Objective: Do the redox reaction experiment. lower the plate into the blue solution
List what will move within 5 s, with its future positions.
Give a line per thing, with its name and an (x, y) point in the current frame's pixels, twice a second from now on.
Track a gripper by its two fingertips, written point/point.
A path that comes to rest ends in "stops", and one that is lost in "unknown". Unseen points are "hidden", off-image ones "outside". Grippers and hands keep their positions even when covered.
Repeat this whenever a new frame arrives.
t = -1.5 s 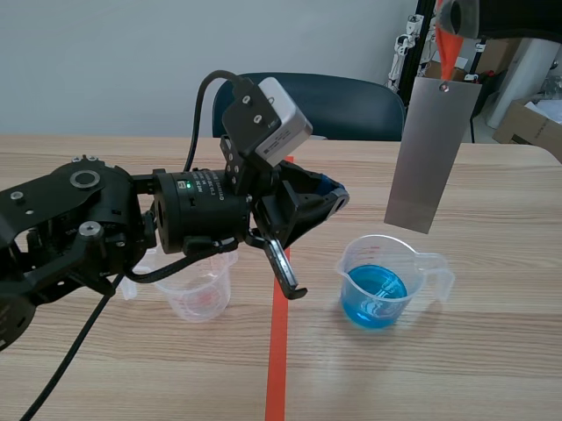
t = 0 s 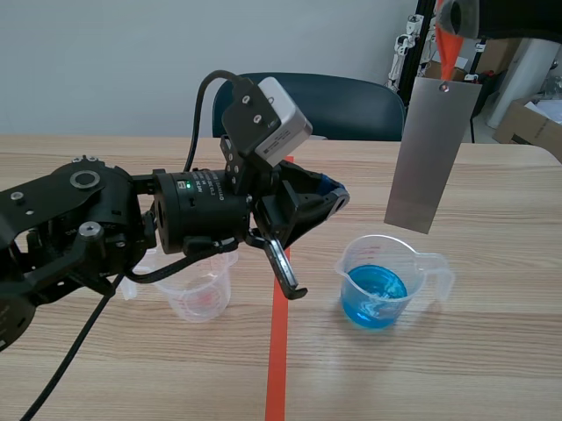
metal plate with orange tab: (429, 144) (429, 144) (418, 151) (416, 153) (416, 161) (413, 172) (407, 196) (403, 205) (401, 210) (401, 223) (396, 241)
robot's left gripper: (335, 187)/(335, 187) (280, 217)/(298, 251) (195, 221)/(219, 289) (123, 260)/(135, 366) (56, 233)/(63, 340) (34, 215)/(44, 321) (30, 210)/(42, 313) stops
robot's right gripper: (454, 9)/(454, 8) (453, 8)/(454, 7) (448, 10)/(448, 9) (446, 16)/(446, 16) (445, 34)/(445, 33) (433, 64)/(434, 64) (423, 86)/(424, 85) (423, 87)/(424, 86) (420, 104)/(420, 104) (414, 130)/(415, 129) (402, 166)/(402, 166)

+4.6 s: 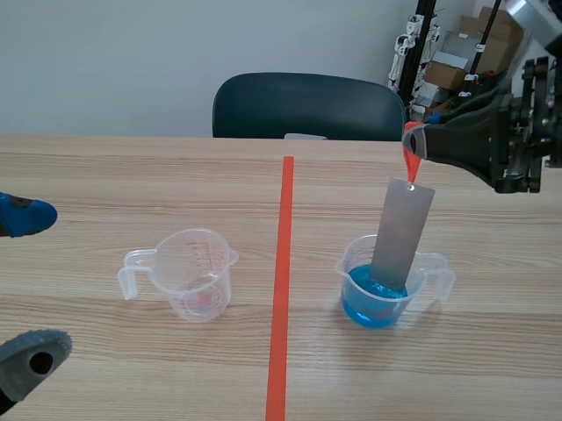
metal plate with orange tab: (401, 228) (393, 242) (378, 246) stops
robot's right gripper: (413, 139)/(414, 138) (397, 171)/(397, 170) (385, 175)/(386, 174) stops

